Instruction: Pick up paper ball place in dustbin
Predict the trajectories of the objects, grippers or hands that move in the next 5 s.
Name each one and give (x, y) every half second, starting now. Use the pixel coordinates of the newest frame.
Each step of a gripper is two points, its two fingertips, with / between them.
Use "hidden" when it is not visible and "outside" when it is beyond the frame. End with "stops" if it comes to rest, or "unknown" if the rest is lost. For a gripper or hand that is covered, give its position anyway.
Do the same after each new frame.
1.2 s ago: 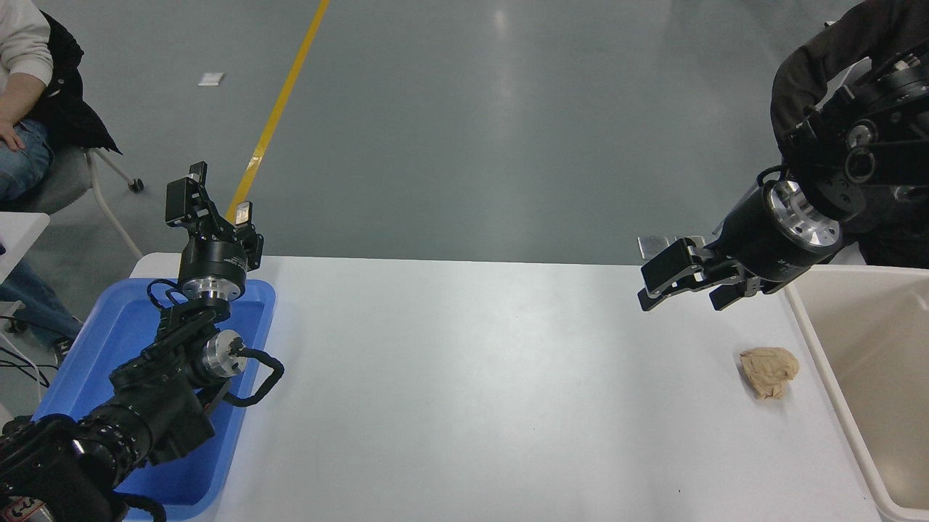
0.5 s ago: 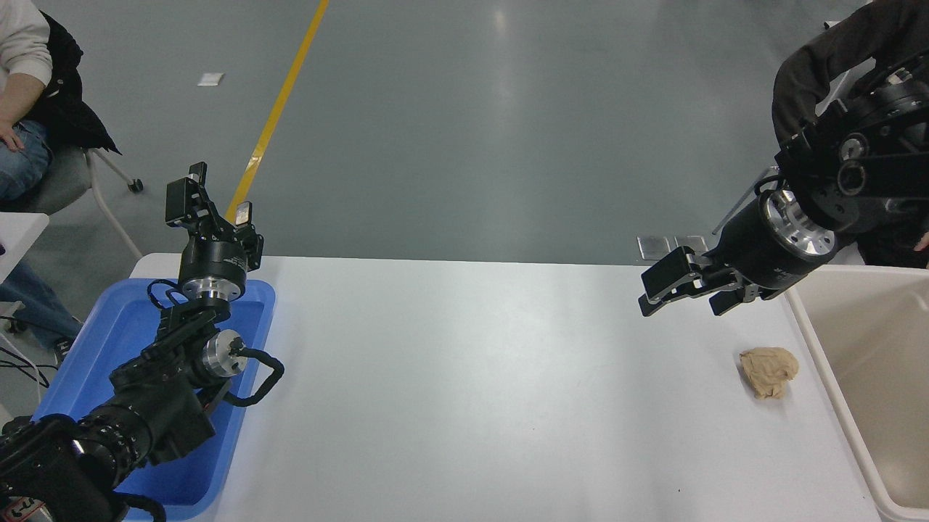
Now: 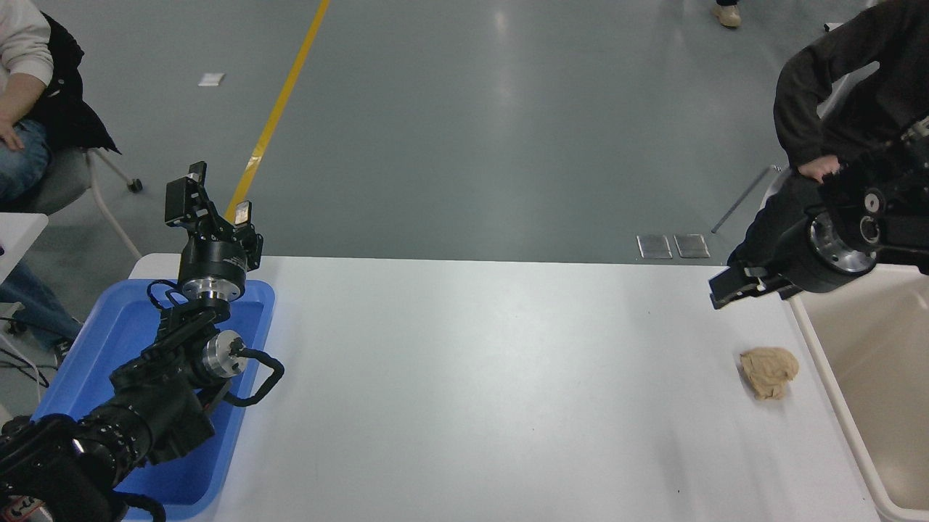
crumpled brown paper ball: (769, 371) (769, 371) (769, 371) (769, 371) (762, 372) (762, 365) (769, 345) (797, 287) (816, 258) (839, 257) (877, 275)
robot's right gripper: (719, 302)/(781, 294) (792, 320)/(857, 312) (763, 338)/(823, 337) (744, 354)/(801, 354) (747, 363)/(781, 363) (758, 368)/(758, 368) (769, 335)/(769, 335) (797, 278)/(797, 278) (813, 243)/(813, 243) (822, 239)/(822, 239) (890, 255)/(890, 255)

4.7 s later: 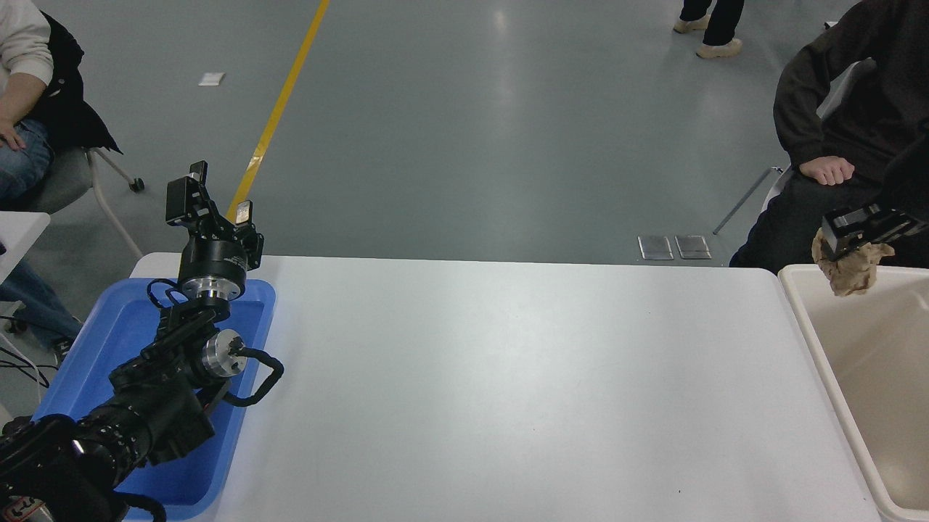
crumpled brown paper ball: (851, 261) (896, 284) (919, 324) (898, 376) (869, 376) hidden hidden hidden hidden hidden hidden
robot's right gripper: (841, 247)/(841, 247) (905, 267)/(905, 267) outside (895, 364)/(895, 364) (846, 373)/(911, 357) (850, 363)/(915, 348) (812, 294)/(876, 300) (757, 196)/(788, 235) (738, 166)/(728, 219) (732, 161)/(688, 208) (761, 172)/(702, 207)

